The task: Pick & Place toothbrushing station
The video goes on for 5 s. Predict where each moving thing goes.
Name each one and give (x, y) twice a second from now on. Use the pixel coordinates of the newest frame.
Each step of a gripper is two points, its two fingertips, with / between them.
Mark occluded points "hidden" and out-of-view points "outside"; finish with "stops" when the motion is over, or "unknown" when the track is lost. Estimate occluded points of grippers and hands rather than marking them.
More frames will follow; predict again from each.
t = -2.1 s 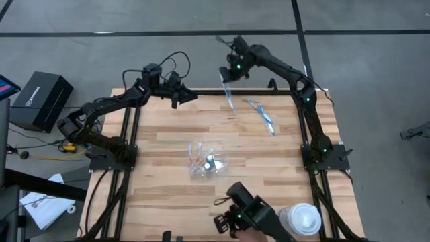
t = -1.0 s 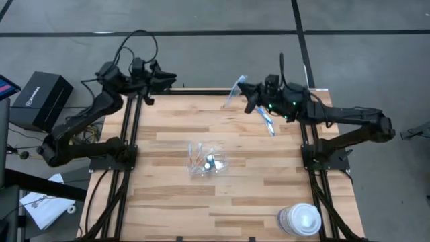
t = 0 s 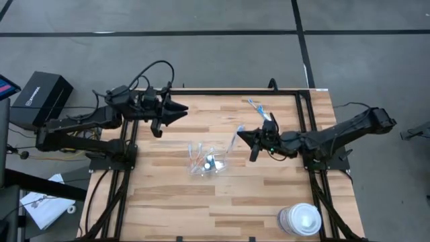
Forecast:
blue and white toothbrush: (233, 140) (228, 145) (223, 150) (220, 157) (220, 156) (221, 155) (222, 153) stops
robot's left gripper: (188, 108)/(187, 112) (189, 110)/(188, 114) (189, 110)/(188, 114) (189, 110)/(188, 114) (189, 110)/(188, 114) (189, 110)/(188, 114) (189, 110)/(188, 114) (190, 109)/(189, 112) (192, 109)/(192, 112) (198, 114)/(199, 117) (196, 112)/(196, 115)
robot's right gripper: (237, 132)/(237, 132) (231, 140)/(231, 140) (224, 145)/(224, 145) (220, 151)/(220, 151) (219, 152)/(220, 152) (217, 156)/(220, 151) (226, 139)/(229, 133) (227, 144)/(230, 138) (227, 145)/(229, 142) (218, 152)/(222, 150) (207, 151)/(211, 148)

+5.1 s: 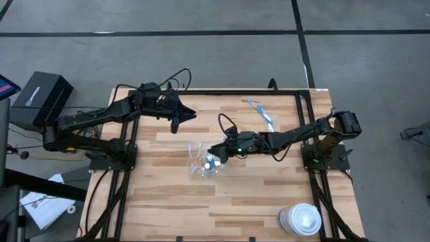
robot's left gripper: (196, 113)/(196, 116) (196, 113)/(196, 116) (196, 114)/(196, 117) (196, 113)/(196, 116) (196, 115)/(196, 118) (196, 115)/(196, 118) (196, 115)/(196, 118) (192, 103)/(193, 106) (186, 86)/(186, 89) (186, 85)/(187, 88) (192, 81)/(193, 83)
robot's right gripper: (207, 151)/(210, 148) (209, 150)/(209, 150) (204, 149)/(204, 149) (203, 155)/(203, 155) (195, 160)/(196, 160) (192, 162)/(195, 156) (187, 155)/(189, 148) (191, 108)/(195, 102) (230, 83)/(240, 79) (249, 89)/(259, 86) (240, 88)/(250, 86)

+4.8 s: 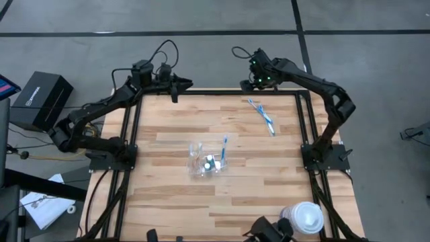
blue and white toothbrush: (261, 112) (261, 112) (261, 112) (261, 112) (261, 112) (261, 112) (260, 112) (252, 106) (232, 80) (229, 68) (236, 83)
robot's left gripper: (192, 82)/(193, 84) (192, 81)/(193, 83) (193, 83)/(193, 85) (193, 85)/(194, 88) (193, 87)/(194, 89) (193, 87)/(194, 89) (193, 87)/(194, 89) (193, 87)/(194, 89) (192, 83)/(192, 86) (192, 83)/(193, 85) (198, 90)/(198, 92)
robot's right gripper: (245, 90)/(255, 87) (240, 99)/(249, 98) (239, 97)/(247, 97) (245, 94)/(253, 94) (248, 98)/(256, 98) (248, 104)/(255, 104) (249, 103)/(252, 103) (249, 101)/(249, 101) (228, 66)/(228, 66) (225, 46)/(225, 46) (247, 69)/(247, 69)

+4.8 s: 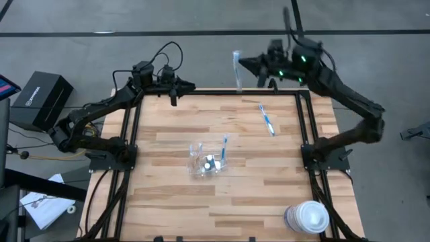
blue and white toothbrush: (237, 71) (234, 101) (225, 125) (216, 139) (216, 145) (220, 148) (222, 150) (223, 152) (223, 153) (222, 154) (215, 153)
robot's left gripper: (195, 86)/(196, 88) (201, 96)/(201, 99) (201, 99)/(201, 102) stops
robot's right gripper: (239, 58)/(239, 58) (241, 94)/(241, 94) (228, 119)/(228, 119) (215, 133)/(215, 133) (221, 137)/(221, 137) (224, 139)/(224, 139) (225, 144)/(225, 144) (226, 148)/(226, 148) (227, 151)/(227, 151) (226, 154)/(226, 153) (218, 156)/(222, 153)

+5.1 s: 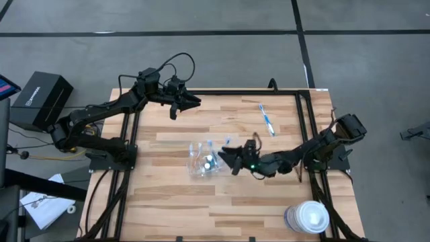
blue and white toothbrush: (267, 120) (267, 120) (267, 120) (267, 120) (267, 120) (267, 120) (267, 120) (267, 120) (260, 115) (240, 100) (230, 110)
robot's left gripper: (201, 101)/(200, 104) (203, 101)/(202, 103) (207, 105)/(207, 107) (207, 103)/(207, 106) (207, 105)/(207, 107) (207, 104)/(207, 107) (207, 104)/(207, 106) (207, 103)/(207, 106) (207, 102)/(207, 105) (202, 88)/(202, 91) (192, 87)/(191, 90)
robot's right gripper: (218, 153)/(222, 149) (245, 111)/(249, 111) (262, 106)/(267, 106) (257, 110)/(262, 109) (258, 111)/(264, 110) (262, 109)/(268, 108) (260, 110)/(266, 110) (260, 115)/(265, 115) (259, 111)/(259, 111) (238, 83)/(238, 83) (231, 99)/(231, 99)

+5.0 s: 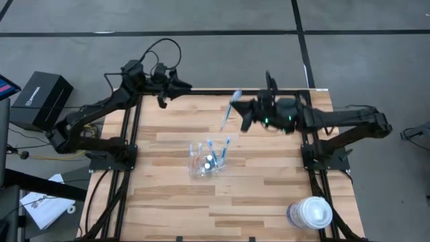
blue and white toothbrush: (230, 110) (228, 138) (226, 148) (227, 147) (227, 148) (223, 152) (219, 156) (218, 156) (218, 153) stops
robot's left gripper: (192, 87)/(191, 90) (197, 108)/(195, 110) (204, 117)/(203, 119) (209, 114)/(208, 121) (208, 111)/(207, 117) (208, 111)/(208, 117) (208, 111)/(208, 117) (208, 111)/(208, 117) (207, 106)/(207, 111) (182, 85)/(181, 90) (149, 84)/(147, 91)
robot's right gripper: (231, 99)/(231, 99) (227, 142)/(227, 142) (227, 140)/(227, 140) (227, 139)/(227, 139) (229, 140)/(229, 140) (221, 148)/(221, 148) (219, 154)/(219, 154) (218, 154)/(220, 149) (221, 154)/(223, 147) (243, 121)/(243, 114) (268, 116)/(269, 107)

